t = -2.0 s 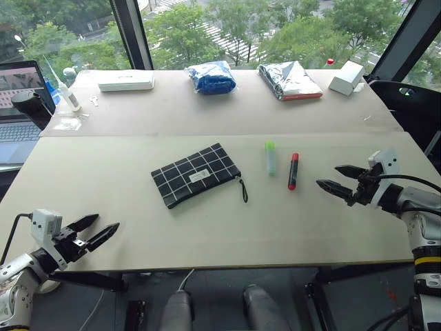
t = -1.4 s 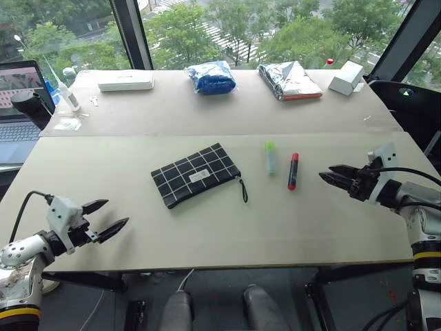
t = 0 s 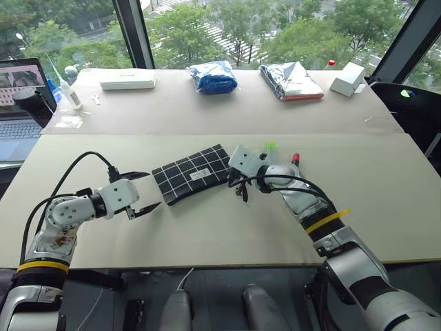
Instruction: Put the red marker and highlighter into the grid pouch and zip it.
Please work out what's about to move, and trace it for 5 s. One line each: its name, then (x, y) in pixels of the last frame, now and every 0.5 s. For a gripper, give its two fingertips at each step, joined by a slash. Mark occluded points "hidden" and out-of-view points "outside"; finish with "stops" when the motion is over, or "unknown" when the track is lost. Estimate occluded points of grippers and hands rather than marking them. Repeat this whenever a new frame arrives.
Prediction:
black grid pouch: (196, 175) (196, 175) (196, 175) (196, 173) (194, 171) (186, 168) (188, 165) (190, 164) (190, 165) (192, 165) (194, 164)
left gripper: (151, 174)/(162, 202) (163, 170)/(175, 199) (173, 168)/(181, 194) (182, 174)/(187, 190) (187, 183)/(189, 186) (178, 183)/(180, 186) (177, 175)/(179, 179) (178, 172)/(180, 176) (178, 172)/(180, 176) stops
right gripper: (234, 166)/(227, 181) (234, 170)/(227, 183) (234, 170)/(227, 183) (234, 169)/(227, 183) (235, 161)/(226, 174) (238, 140)/(221, 152) (237, 147)/(220, 161) (231, 155)/(221, 162) (210, 169)/(207, 172) (190, 176)/(189, 178) (196, 184)/(194, 191)

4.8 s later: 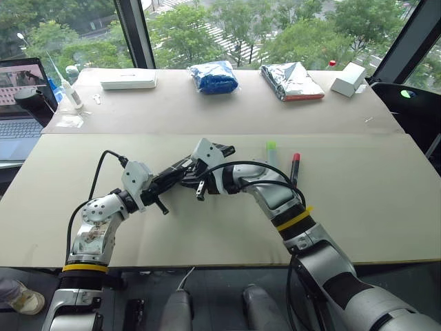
black grid pouch: (194, 164) (195, 164) (198, 164) (200, 165) (200, 165) (201, 166) (202, 167) (204, 168) (207, 171) stops
red marker: (294, 172) (294, 172) (295, 172) (298, 173) (301, 173) (294, 171) (268, 169) (254, 170) hidden hidden hidden
green highlighter: (271, 158) (271, 158) (273, 158) (276, 159) (279, 161) (280, 161) (277, 160) (277, 160) (278, 160) (278, 161) hidden
left gripper: (181, 172)/(183, 175) (183, 173)/(185, 176) (187, 175)/(188, 178) (188, 176)/(189, 179) (188, 175)/(189, 179) (188, 176)/(190, 179) (189, 177)/(190, 181) (191, 180)/(192, 183) (194, 184)/(196, 187) (197, 187)/(198, 190) (197, 185)/(199, 189)
right gripper: (181, 180)/(180, 183) (219, 189)/(215, 204) (277, 171)/(265, 184) (307, 156)/(293, 161) (304, 164)/(295, 168) (295, 166)/(290, 170) (272, 165)/(269, 171) (250, 169)/(249, 176) (230, 174)/(229, 181) (211, 179)/(211, 185) (229, 160)/(227, 176)

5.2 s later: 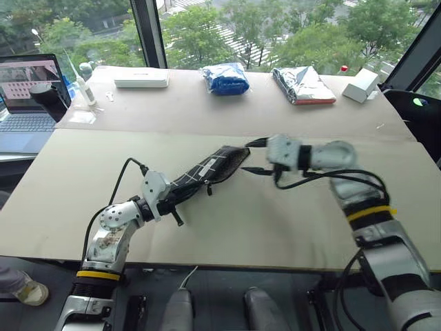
green highlighter: hidden (276, 160) (276, 160) (276, 157) (275, 146) (268, 165) (261, 177) (246, 177) hidden hidden hidden
right gripper: (245, 146)/(240, 168) (283, 137)/(265, 147) (281, 151)/(268, 157) (280, 158)/(271, 161) (278, 146)/(270, 151) (271, 160)/(266, 172) (263, 171)/(259, 184) (242, 170)/(241, 182) (211, 175)/(211, 185) (216, 164)/(215, 183) (241, 168)/(236, 188)

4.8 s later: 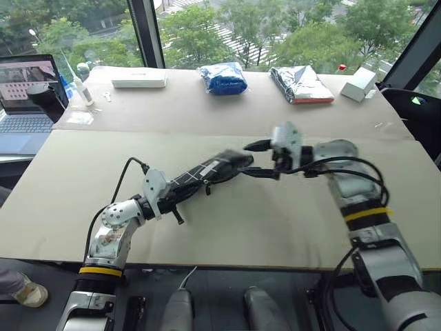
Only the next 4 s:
black grid pouch: (212, 171) (212, 172) (213, 171) (212, 172) (214, 172) (217, 174) (223, 180) (229, 186) (231, 188)
left gripper: (198, 183)/(200, 187) (198, 184)/(200, 188) (201, 182)/(202, 185) (201, 184)/(202, 188) (202, 185)/(203, 189) (205, 185)/(207, 191) (212, 182)/(214, 198) (219, 180)/(222, 204) (214, 183)/(220, 213)
right gripper: (243, 148)/(238, 171) (238, 197)/(232, 214) (205, 179)/(196, 196) (205, 187)/(203, 190) (246, 170)/(245, 172) (267, 168)/(265, 172) (280, 179)/(275, 187) (293, 189)/(285, 202) (300, 192)/(291, 205)

